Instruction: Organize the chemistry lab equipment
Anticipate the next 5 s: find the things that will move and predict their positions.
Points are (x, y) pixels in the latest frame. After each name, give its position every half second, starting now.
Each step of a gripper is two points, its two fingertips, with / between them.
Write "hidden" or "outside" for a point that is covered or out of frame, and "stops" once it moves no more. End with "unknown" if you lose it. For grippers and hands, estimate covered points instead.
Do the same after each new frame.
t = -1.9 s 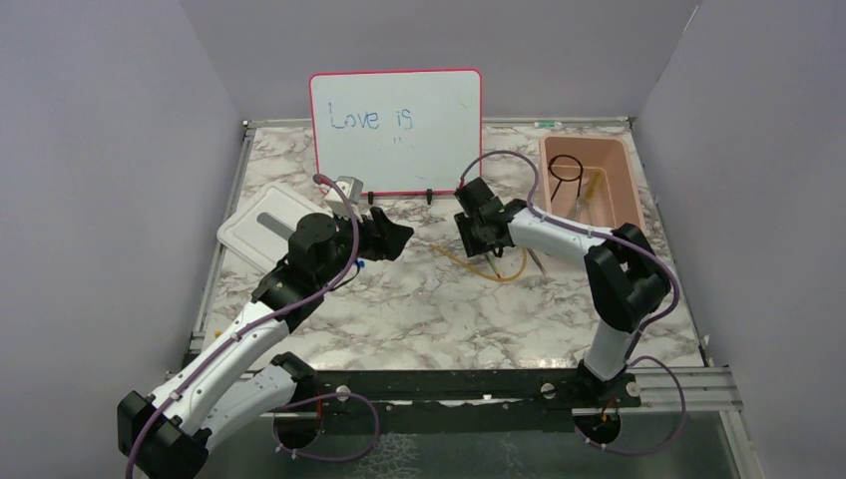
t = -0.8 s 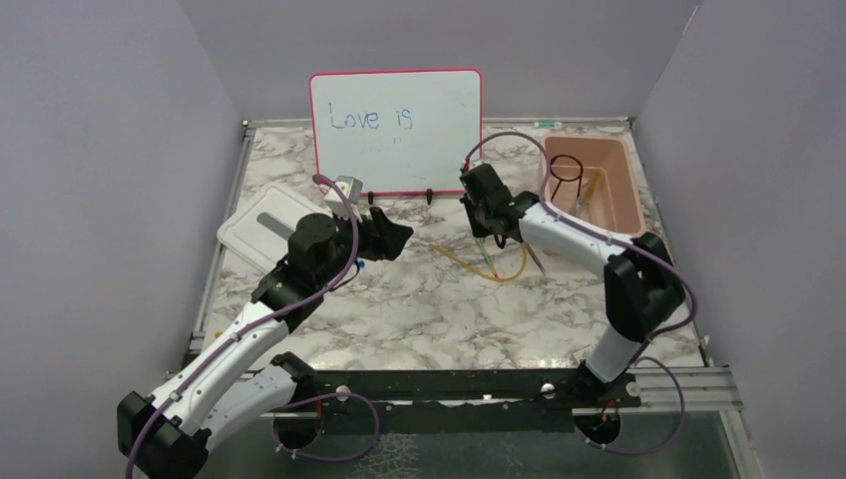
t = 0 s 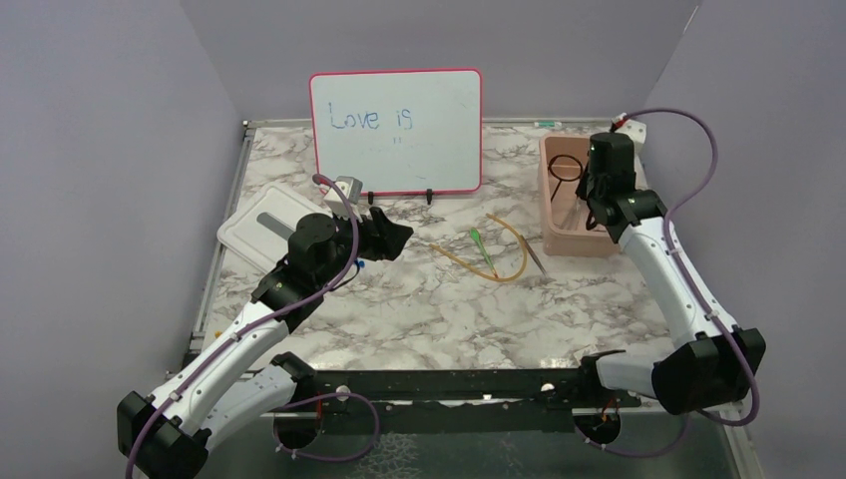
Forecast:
thin glass rod: (438, 246) (438, 246) (438, 246) (438, 246) (438, 246) (438, 246) (438, 246) (441, 240) (512, 194) (583, 170) (580, 168)
robot's right gripper: (591, 182)/(593, 183) (567, 214)/(569, 215) (558, 215)/(569, 219) (530, 194)/(543, 197) (450, 250)/(463, 248) (435, 268)/(445, 265) (439, 263)/(440, 263) (447, 249)/(447, 249) (522, 184)/(522, 184) (608, 197)/(608, 197) (604, 202)/(612, 203)

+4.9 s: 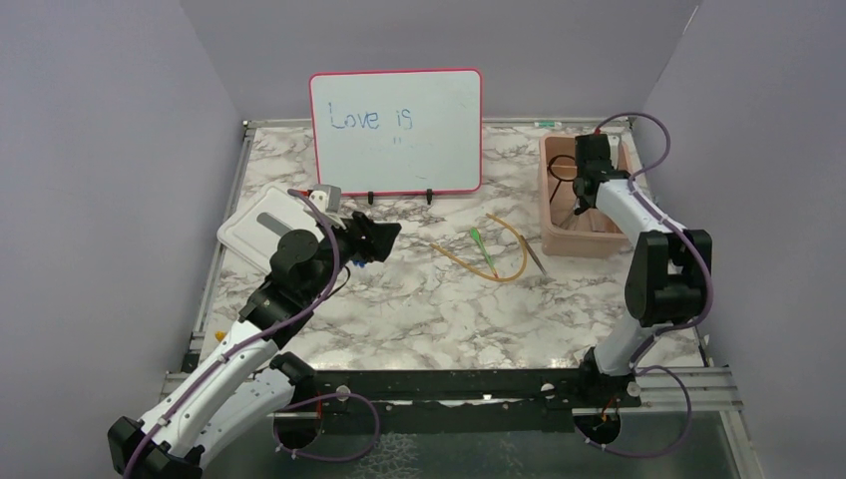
green plastic spatula: (484, 253) (484, 253) (484, 253) (484, 253) (485, 250) (492, 237) (523, 209) (574, 190) (596, 199) (598, 209) (598, 210)
robot's right gripper: (602, 203)/(607, 203) (592, 185)/(603, 187) (513, 192)/(527, 191) (475, 239)/(490, 237) (478, 247)/(485, 246) (483, 243)/(483, 243) (511, 188)/(511, 188) (603, 163)/(603, 163) (599, 188)/(600, 188) (598, 194)/(605, 194) (582, 180)/(593, 181)

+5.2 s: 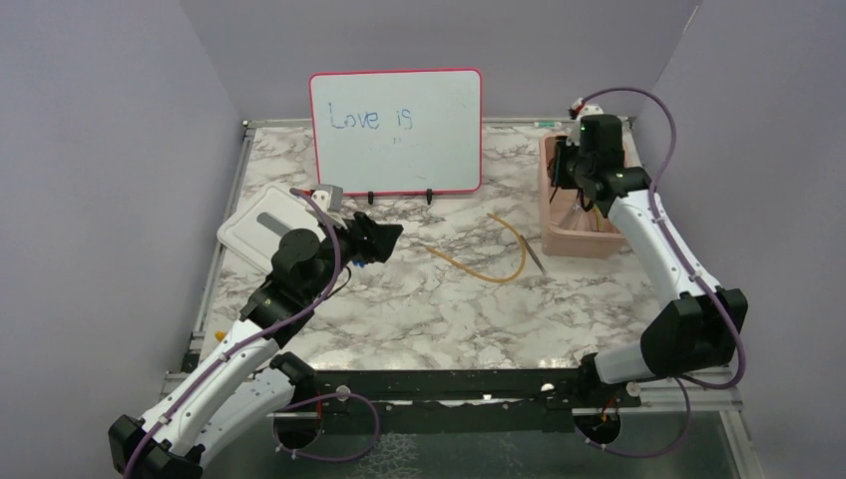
yellow rubber tubing: (489, 257) (489, 257) (489, 257) (489, 257) (488, 247) (487, 233) (523, 183) (578, 114) (578, 134) (597, 194) (587, 206)
robot's left gripper: (377, 221)/(401, 225) (376, 221)/(400, 225) (376, 220)/(400, 225) (376, 221)/(400, 226) (376, 221)/(400, 226) (376, 221)/(400, 226) (377, 221)/(401, 226) (380, 225)/(402, 230) (372, 212)/(394, 222) (364, 227)/(384, 239) (370, 229)/(390, 240)
robot's right gripper: (550, 174)/(560, 174) (497, 232)/(508, 230) (515, 267)/(523, 268) (513, 269)/(520, 271) (514, 271)/(515, 272) (510, 236)/(510, 236) (539, 155)/(539, 155) (606, 93)/(606, 93) (624, 116)/(624, 116) (637, 163)/(637, 163) (610, 183)/(610, 183)

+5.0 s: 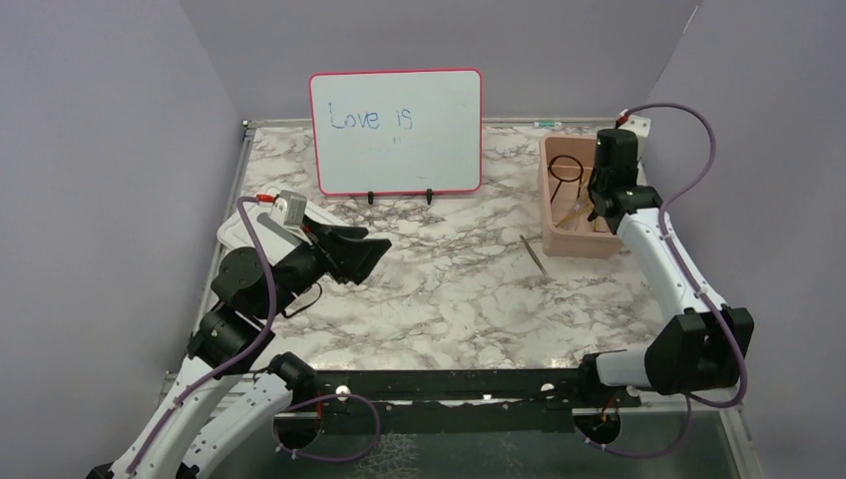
robot's left gripper: (370, 229)/(390, 240) (374, 222)/(396, 231) (390, 216)/(413, 224) (399, 205)/(423, 213) (389, 200)/(414, 210) stops
robot's right gripper: (611, 179)/(611, 179) (596, 212)/(599, 213) (596, 194)/(608, 198) (541, 200)/(554, 201) (511, 241)/(523, 238) (529, 252)/(541, 248) (532, 252)/(542, 248) (525, 256)/(535, 252) (527, 254)/(535, 252) (522, 255)/(526, 254) (520, 254)/(521, 254)

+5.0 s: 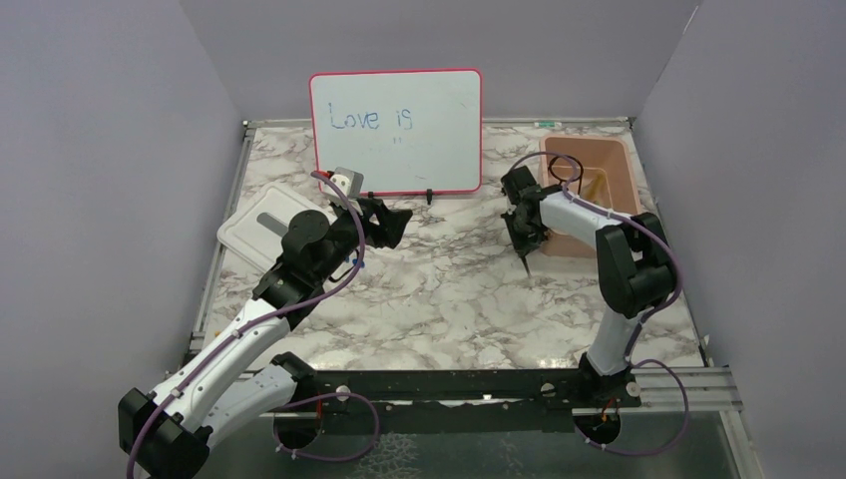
metal tweezers: (524, 255) (518, 201) (584, 181) (597, 199) (599, 208) (600, 209) (601, 210) hidden (601, 210) stops
robot's left gripper: (384, 200)/(410, 209) (384, 200)/(410, 209) (374, 200)/(402, 207) (361, 208)/(394, 211) (351, 198)/(386, 193) (322, 200)/(345, 191) (327, 220)/(341, 215) (332, 220)/(339, 217) (331, 222)/(333, 220) (326, 219)/(328, 217) (329, 211)/(331, 209)
robot's right gripper: (520, 254)/(521, 254) (519, 197)/(520, 197) (592, 162)/(593, 162) (600, 192)/(601, 192) (597, 198)/(607, 198) (602, 173)/(612, 176) (568, 182)/(573, 183) (501, 194)/(505, 195) (430, 224)/(434, 223) (374, 221)/(388, 220) (339, 229)/(352, 229)

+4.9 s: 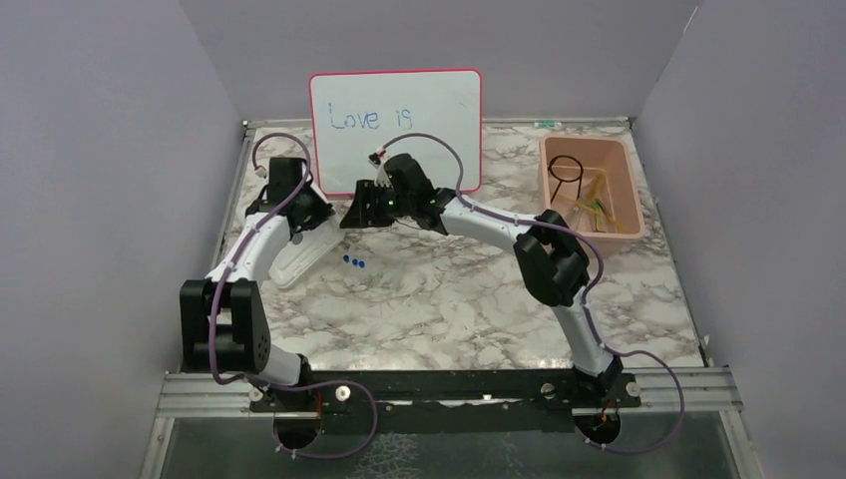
white plastic lid: (287, 230) (288, 228) (288, 230) (299, 183) (391, 117) (555, 103) (586, 153) (587, 171) (590, 177) (594, 182) (595, 184)
robot's left gripper: (330, 213)/(332, 211) (329, 210)/(331, 208) (315, 213)/(327, 203) (271, 147)/(302, 132) (314, 128)/(346, 125) (377, 163)/(401, 161) (446, 165)/(469, 163) (497, 171)/(519, 169) (521, 192)/(543, 191) (528, 196)/(549, 195) (530, 192)/(550, 192)
robot's right gripper: (342, 227)/(355, 226) (329, 231)/(337, 232) (326, 233)/(328, 234) (323, 204)/(325, 205) (435, 133)/(436, 134) (598, 137)/(597, 140) (624, 182)/(622, 186) (624, 203)/(623, 207) (630, 214)/(630, 224) (638, 223)/(643, 239) (644, 202)/(657, 219)

